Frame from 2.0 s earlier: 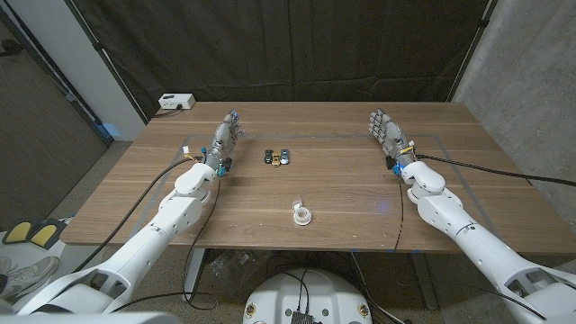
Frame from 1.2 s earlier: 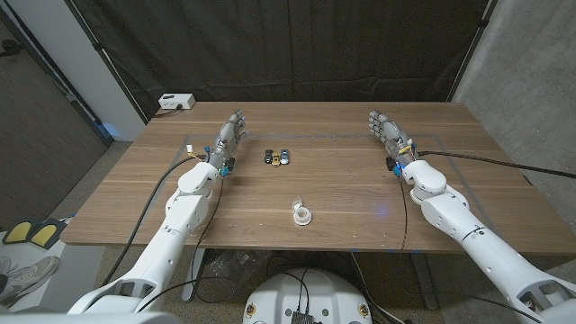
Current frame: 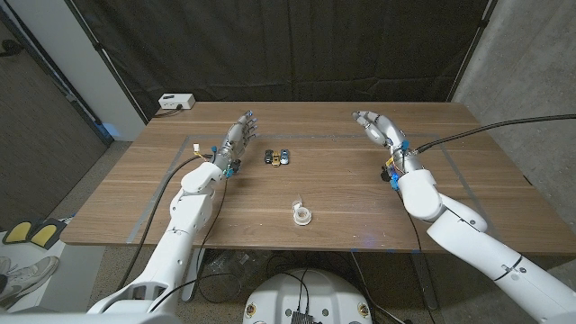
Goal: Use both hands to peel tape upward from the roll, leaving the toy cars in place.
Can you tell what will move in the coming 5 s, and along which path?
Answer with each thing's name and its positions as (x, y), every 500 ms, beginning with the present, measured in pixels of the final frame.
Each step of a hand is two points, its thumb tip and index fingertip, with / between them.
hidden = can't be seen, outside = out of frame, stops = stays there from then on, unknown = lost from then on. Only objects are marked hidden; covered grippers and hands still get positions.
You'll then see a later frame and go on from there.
left robot hand: (248, 118)/(250, 112) (259, 117)/(260, 110) (264, 115)/(265, 108) (266, 115)/(267, 108) (269, 114)/(271, 107) (271, 113)/(273, 105) (272, 112)/(275, 105) stops
right robot hand: (356, 117)/(355, 113) (348, 118)/(347, 116) (333, 123)/(334, 121) (320, 133)/(326, 127) (302, 150)/(311, 135) (291, 162)/(301, 143) (286, 174)/(295, 152) (287, 183)/(298, 164) (293, 193)/(305, 174) (297, 199)/(310, 181) (299, 203)/(311, 187)

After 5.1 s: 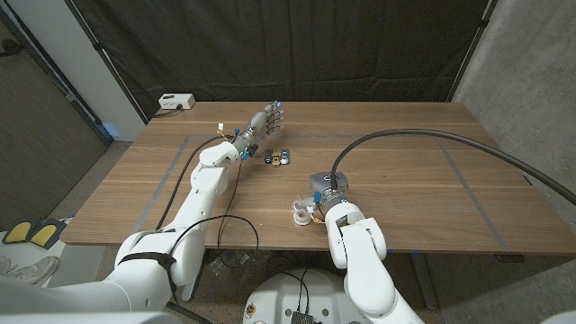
white tape roll: (302, 216) (302, 216) (304, 214) (306, 211) (308, 208) (310, 205) (313, 202) (320, 196) (328, 183) (331, 166) (334, 157)
left robot hand: (274, 111)/(278, 103) (272, 110)/(277, 103) (272, 110)/(277, 103) (272, 110)/(277, 103) (271, 109)/(277, 102) (270, 109)/(275, 102) (268, 108)/(274, 102) (269, 108)/(275, 102) (272, 108)/(278, 101) (280, 107)/(286, 100) (287, 108)/(296, 98)
right robot hand: (300, 204)/(311, 188) (301, 208)/(311, 195) (302, 209)/(312, 198) (303, 208)/(313, 199) (305, 207)/(314, 199) (306, 204)/(315, 197) (309, 202)/(318, 194) (315, 196)/(324, 189) (323, 183)/(332, 176) (325, 165)/(335, 158) (328, 155)/(339, 148)

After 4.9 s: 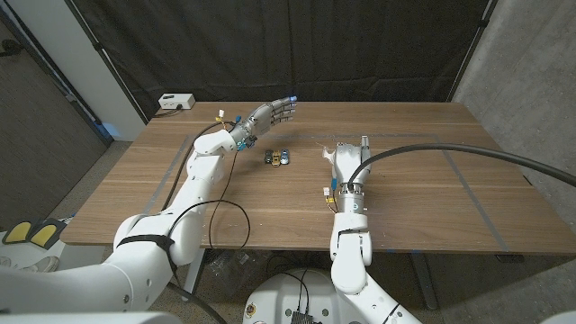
white tape roll: (333, 157) (339, 156) (338, 153) (333, 147) (328, 140) (325, 138) (323, 136) (320, 134) (321, 133) stops
left robot hand: (285, 107)/(294, 98) (294, 113)/(301, 97) (299, 119)/(307, 101) (303, 124)/(313, 107) (306, 129)/(319, 113) (310, 129)/(321, 116) (314, 128)/(320, 121) (313, 124)/(317, 123) (313, 126)/(320, 118) (312, 126)/(321, 115) (310, 118)/(315, 118)
right robot hand: (327, 156)/(337, 148) (332, 154)/(342, 147) (332, 150)/(342, 145) (328, 144)/(339, 140) (323, 138)/(336, 136) (320, 136)/(332, 134) (317, 135)/(329, 132) (315, 133)/(328, 130) stops

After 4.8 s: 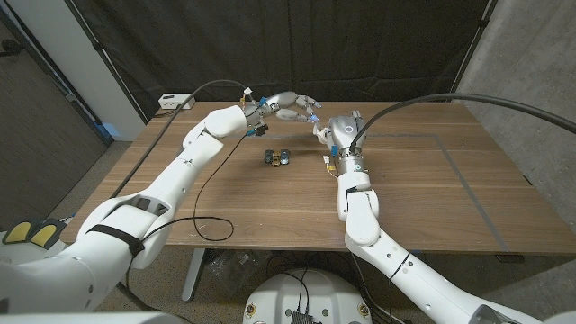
white tape roll: (320, 131) (319, 128) (318, 125) (317, 123) (316, 124) (316, 125) (316, 125) (316, 121) (313, 118) (311, 114) (311, 112)
left robot hand: (311, 120)/(316, 120) (310, 116)/(314, 115) (310, 111)/(312, 110) (311, 107)/(313, 106) (313, 106)/(316, 104) (315, 105)/(319, 103) (317, 103)/(320, 100) (317, 99)/(321, 96) (314, 95)/(317, 92) (310, 91)/(313, 88) (310, 88)/(313, 86)

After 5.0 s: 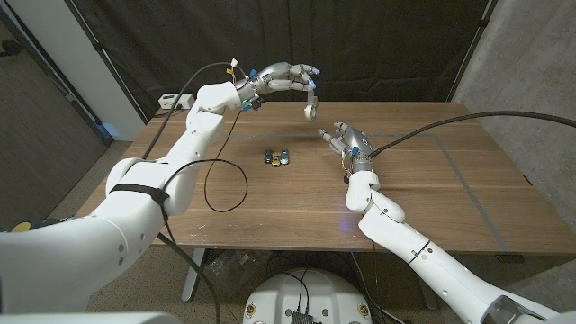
left robot hand: (310, 88)/(313, 86) (313, 91)/(317, 88) (317, 91)/(320, 88) (319, 93)/(322, 90) (320, 94)/(323, 91) (320, 91)/(323, 88) (316, 84)/(319, 81) (312, 78)/(315, 73) (312, 71)/(314, 59) (309, 66)/(313, 52) (309, 81)/(310, 63)
right robot hand: (320, 131)/(335, 124) (313, 125)/(331, 116) (307, 121)/(324, 111) (302, 117)/(318, 110) (304, 111)/(316, 110) (304, 111)/(316, 110) (304, 112)/(315, 111) (304, 114)/(315, 113) stops

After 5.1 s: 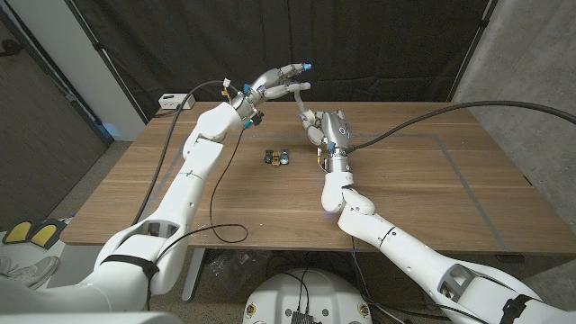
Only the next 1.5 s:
left robot hand: (310, 86)/(310, 66) (295, 57)/(274, 29) (277, 29)/(236, 0) (244, 1)/(193, 0)

